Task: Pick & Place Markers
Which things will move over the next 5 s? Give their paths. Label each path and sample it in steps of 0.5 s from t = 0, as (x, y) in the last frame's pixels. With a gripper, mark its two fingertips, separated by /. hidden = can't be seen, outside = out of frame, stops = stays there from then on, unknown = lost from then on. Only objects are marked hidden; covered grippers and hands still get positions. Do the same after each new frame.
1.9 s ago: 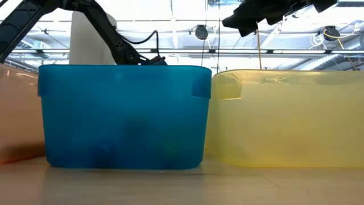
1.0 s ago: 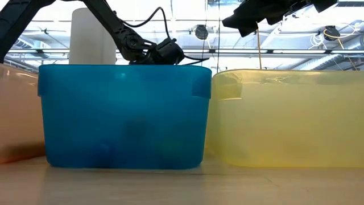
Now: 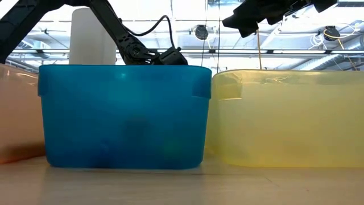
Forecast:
green-capped white marker: hidden hidden (203, 66) (197, 46) (193, 35) (194, 34) (205, 20) hidden hidden hidden hidden
robot's left gripper: (181, 135)/(182, 135) (194, 107)/(195, 107) (193, 50)/(193, 48) (190, 35)/(189, 34) (192, 40)/(191, 39) (192, 39)/(191, 37) (192, 52)/(188, 47) (194, 73)/(196, 68) (193, 80)/(195, 74) (186, 103)/(191, 101) (176, 105)/(180, 104)
robot's right gripper: (237, 15)/(228, 24) (233, 56)/(233, 57) (236, 69)/(238, 68) (224, 29)/(224, 35) (192, 23)/(194, 34) (190, 33)/(190, 34) (196, 21)/(196, 22) (244, 19)/(241, 22) (268, 38)/(254, 51) (279, 21)/(249, 47) (275, 24)/(247, 48)

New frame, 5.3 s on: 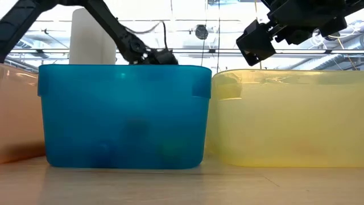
green-capped white marker: hidden hidden hidden hidden hidden hidden hidden hidden (255, 59) (305, 150) (296, 153)
robot's left gripper: (173, 120)/(177, 121) (169, 130)/(173, 130) (167, 130)/(168, 130) (197, 79)/(197, 79) (192, 80)/(192, 80) (195, 77)/(195, 76) (195, 78)/(195, 76) (192, 82)/(193, 81) (192, 83)/(192, 82) (180, 90)/(181, 90) (171, 116)/(172, 116)
robot's right gripper: (275, 23)/(247, 46) (272, 24)/(245, 47) (272, 25)/(246, 47) (257, 88)/(252, 94) (238, 112)/(245, 112) (234, 139)/(240, 137) (249, 147)/(250, 147) (232, 88)/(232, 88) (263, 63)/(256, 67) (253, 56)/(238, 69) (254, 27)/(240, 41)

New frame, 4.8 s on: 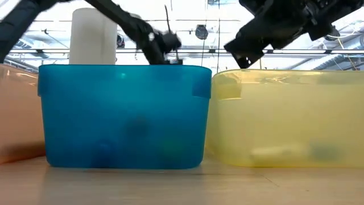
green-capped white marker: (296, 153) (296, 153) (296, 153) (296, 153) (296, 153) (296, 153) (296, 153) (302, 154) stops
blue plastic bin: (124, 116) (124, 116) (121, 115) (120, 115) (118, 116) (117, 116) (127, 116) (135, 116) stops
orange plastic bin: (20, 114) (23, 115) (23, 115) (22, 115) (21, 116) (21, 117) (24, 117) (28, 117) stops
robot's left gripper: (177, 96)/(179, 96) (170, 121)/(171, 121) (167, 124)/(167, 124) (167, 121)/(167, 121) (161, 125)/(161, 125) (161, 123)/(161, 123) (167, 128)/(167, 128) (200, 74)/(200, 74) outside (113, 25)/(113, 25) (121, 28)/(120, 27)
robot's right gripper: (245, 36)/(232, 50) (258, 20)/(244, 34) (258, 20)/(243, 34) (257, 18)/(243, 32) (257, 17)/(242, 31) (256, 18)/(242, 31) (255, 16)/(241, 30) (257, 20)/(243, 34) (259, 23)/(245, 38) (216, 72)/(217, 74) (191, 102)/(196, 102)

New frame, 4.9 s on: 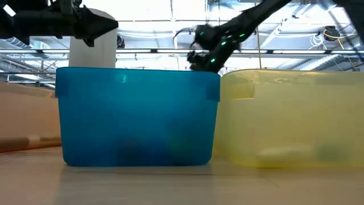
robot's left gripper: (118, 23)/(118, 22) (123, 30)/(123, 29) (123, 30)/(123, 29) (123, 30)/(123, 29) (123, 30)/(123, 29) (123, 31)/(123, 30) (125, 50)/(125, 48) (162, 99)/(161, 99) (176, 113)/(175, 113) (172, 100)/(172, 101) (185, 105)/(180, 108)
robot's right gripper: (191, 92)/(195, 93) (196, 124)/(201, 124) (199, 129)/(202, 128) (193, 127)/(195, 127) (193, 127)/(196, 128) (199, 129)/(200, 129) (197, 106)/(198, 106) (201, 71)/(202, 73) (219, 67)/(218, 69) (226, 75)/(225, 76) (225, 78)/(224, 78)

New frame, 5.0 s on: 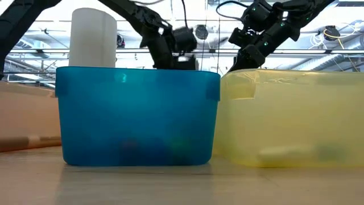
robot's left gripper: (185, 105)/(180, 108) (177, 130)/(170, 133) (173, 132)/(173, 132) (186, 88)/(185, 88) (227, 61)/(227, 60) (213, 71)/(212, 69) (193, 44)/(193, 43) (174, 34)/(174, 34) stops
robot's right gripper: (225, 78)/(224, 78) (225, 79)/(224, 79) (226, 80)/(225, 80) (228, 72)/(227, 73) (231, 63)/(232, 65) (232, 88)/(231, 89) (222, 125)/(214, 121) (230, 143)/(219, 139) (219, 142)/(218, 141) (213, 89)/(212, 89) (268, 77)/(262, 81)

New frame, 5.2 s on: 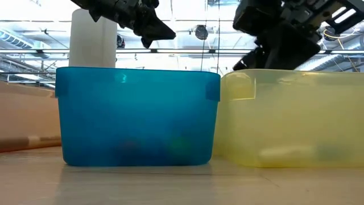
robot's left gripper: (174, 37)/(174, 35) (184, 75)/(185, 74) (183, 114)/(195, 110) (184, 123)/(197, 121) (184, 128)/(194, 123) (211, 105)/(214, 99) (193, 4)/outside outside (147, 10)/(147, 10) stops
robot's right gripper: (266, 86)/(257, 92) (241, 84)/(229, 86) (235, 51)/(234, 50) (236, 43)/(236, 41) (234, 38)/(234, 37) (233, 42)/(235, 42) (208, 78)/(213, 78) (190, 114)/(197, 115) (193, 121)/(200, 123) (191, 125)/(198, 127) (207, 132)/(209, 132)

